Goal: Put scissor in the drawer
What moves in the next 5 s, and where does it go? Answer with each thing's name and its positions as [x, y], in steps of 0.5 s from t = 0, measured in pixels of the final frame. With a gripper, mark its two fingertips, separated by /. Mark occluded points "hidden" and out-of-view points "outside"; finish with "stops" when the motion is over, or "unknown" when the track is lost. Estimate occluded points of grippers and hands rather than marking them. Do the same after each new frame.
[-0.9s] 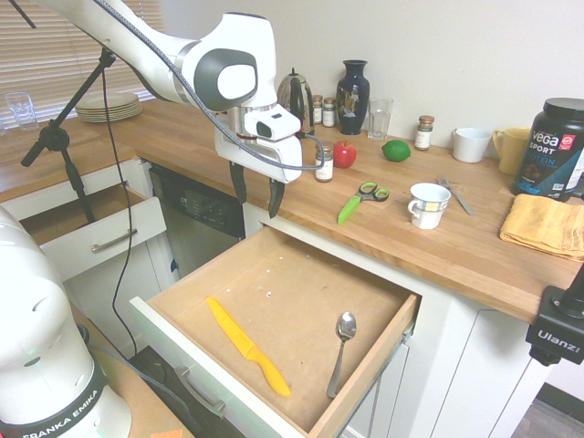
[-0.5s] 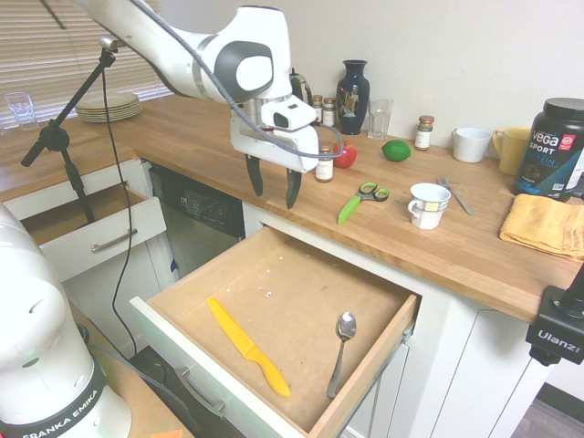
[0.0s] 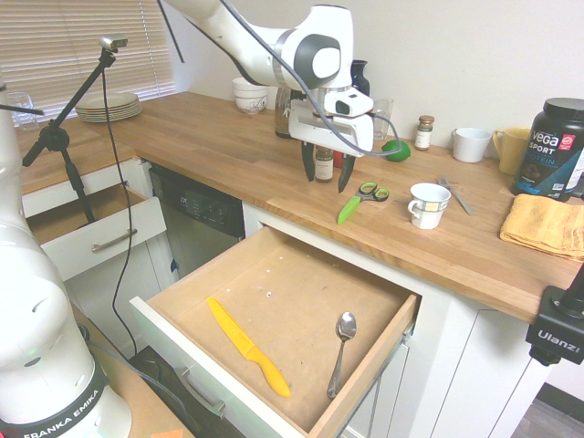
green and black scissors: [363, 200] [363, 200] [363, 200] [363, 199] [362, 198] [361, 191] [360, 184] [357, 175] [352, 162] [335, 158] [314, 168]
gripper: [343, 188]/[316, 178] [364, 192]/[339, 181] [372, 196]/[347, 185] [371, 200]/[347, 188] [366, 197]/[351, 190] [359, 193]/[354, 191] [358, 185]/[354, 183] [361, 165]/[357, 164] [355, 151]/[351, 150] [336, 134]/[331, 133] [317, 159]/[313, 157]

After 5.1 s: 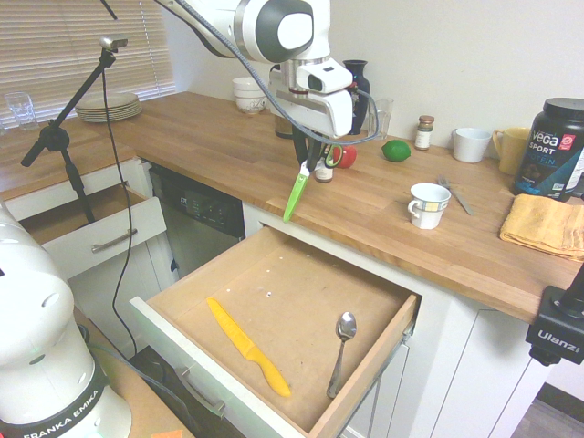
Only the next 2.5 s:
green and black scissors: [309, 173] [288, 214] [288, 258] [281, 278] [280, 286] [282, 286]
gripper: [313, 165]/[308, 163] [291, 205]/[287, 203] [291, 249]/[287, 246] [282, 270]/[279, 267] [285, 277]/[282, 274] [287, 276]/[284, 273]

